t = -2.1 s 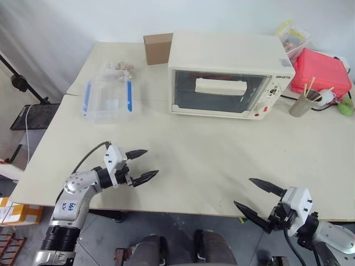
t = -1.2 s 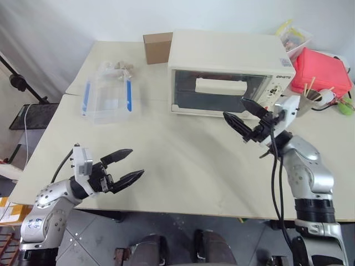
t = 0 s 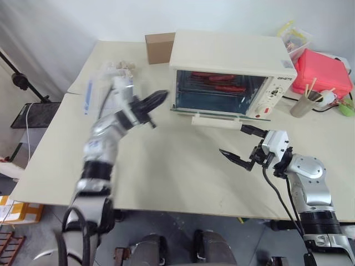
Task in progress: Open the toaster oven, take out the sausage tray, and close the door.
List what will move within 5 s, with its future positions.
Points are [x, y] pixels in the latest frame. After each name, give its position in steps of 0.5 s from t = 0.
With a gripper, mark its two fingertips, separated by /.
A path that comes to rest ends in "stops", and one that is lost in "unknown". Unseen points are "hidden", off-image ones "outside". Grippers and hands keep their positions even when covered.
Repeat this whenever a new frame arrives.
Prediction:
glass oven door with white handle: [219, 115] [219, 127] [207, 133] [210, 132] [204, 133] [204, 133] [204, 131] [206, 130] [207, 130] [209, 130] [210, 130]
metal baking tray: [215, 82] [220, 83] [211, 82] [214, 81] [208, 81] [207, 81] [207, 83] [209, 98] [210, 106] [213, 106] [213, 105]
red sausage: [206, 74] [210, 74] [202, 74] [205, 74] [199, 74] [198, 73] [198, 75] [200, 92] [200, 106] [203, 116] [197, 102]
red sausage: [222, 78] [226, 78] [218, 78] [221, 78] [215, 76] [215, 76] [215, 78] [220, 95] [222, 107] [226, 116] [227, 115]
red sausage: [230, 88] [235, 89] [227, 88] [229, 88] [224, 87] [224, 87] [225, 90] [229, 108] [229, 121] [232, 122] [232, 120]
left gripper: [168, 91]/[168, 94] [186, 109]/[187, 111] [186, 132]/[186, 134] [165, 129]/[177, 145] [159, 124]/[174, 141] [170, 100]/[184, 118] [176, 77]/[190, 93] [174, 85]/[187, 99] [163, 97]/[175, 107] [160, 103]/[170, 112] [162, 106]/[172, 115]
right gripper: [236, 126]/[219, 149] [251, 156]/[234, 177] [279, 126]/[254, 146] [214, 99]/[198, 110] [198, 90]/[194, 96] [194, 89]/[191, 94] [193, 94]/[192, 98] [200, 110]/[200, 113] [206, 123]/[205, 127] [205, 124]/[201, 136] [203, 120]/[202, 127]

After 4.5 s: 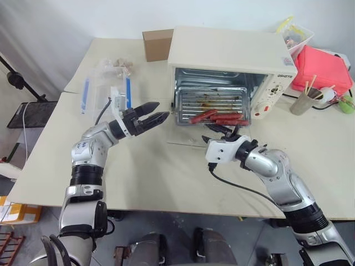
metal baking tray: [213, 106] [213, 105] [214, 105] [214, 112] [212, 126] [201, 127] [195, 130] [188, 128] [160, 131] [129, 137] [118, 133]
red sausage: [203, 116] [197, 102] [190, 92] [184, 102] [181, 127] [175, 129] [191, 126] [187, 129] [158, 131] [129, 136] [119, 132]
red sausage: [226, 116] [227, 115] [227, 114] [227, 121] [226, 134] [217, 132] [212, 134] [204, 132] [177, 132] [146, 134] [134, 126]
red sausage: [232, 122] [232, 120] [233, 120] [234, 127] [235, 140] [227, 138] [221, 139] [213, 136] [184, 135] [155, 135] [146, 128]
left gripper: [160, 103]/[170, 112] [162, 106]/[172, 115] [163, 108]/[173, 118] [164, 111]/[172, 120] [160, 122]/[159, 125] [161, 124]/[161, 129] [172, 128]/[169, 132] [164, 130]/[161, 134] [137, 135]/[134, 139] [110, 144]/[108, 148] [103, 145]/[102, 149]
right gripper: [205, 124]/[201, 136] [203, 120]/[202, 127] [202, 117]/[202, 122] [201, 125]/[202, 129] [201, 141]/[202, 145] [194, 142]/[196, 147] [188, 145]/[191, 150] [188, 150]/[190, 159] [215, 152]/[215, 162] [256, 150]/[255, 152] [255, 147]/[253, 150]

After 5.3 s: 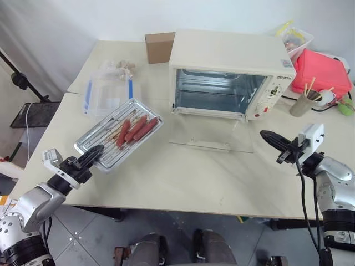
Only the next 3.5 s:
glass oven door with white handle: [211, 132] [209, 132] [210, 129] [217, 111] [225, 93] [230, 94] [226, 93] [222, 93]
metal baking tray: [119, 135] [124, 135] [119, 131] [150, 142] [181, 154] [194, 154] [199, 159] [203, 165]
red sausage: [123, 134] [128, 134] [122, 130] [153, 144] [184, 158] [197, 158] [202, 162] [207, 167]
red sausage: [136, 128] [140, 129] [134, 124] [166, 142] [198, 160] [210, 161] [216, 167] [221, 172]
red sausage: [145, 129] [150, 130] [145, 124] [175, 145] [205, 165] [216, 167] [219, 173] [222, 178]
left gripper: [104, 146]/[103, 150] [108, 145]/[106, 149] [104, 143]/[103, 148] [131, 148]/[130, 152] [158, 153]/[156, 157] [157, 147]/[157, 155] [144, 146]/[148, 157] [130, 145]/[138, 160]
right gripper: [261, 131]/[260, 133] [261, 142]/[260, 144] [241, 142]/[241, 144] [256, 150]/[250, 163] [270, 159]/[260, 182] [274, 170]/[264, 197] [274, 166]/[264, 193] [274, 162]/[263, 189]

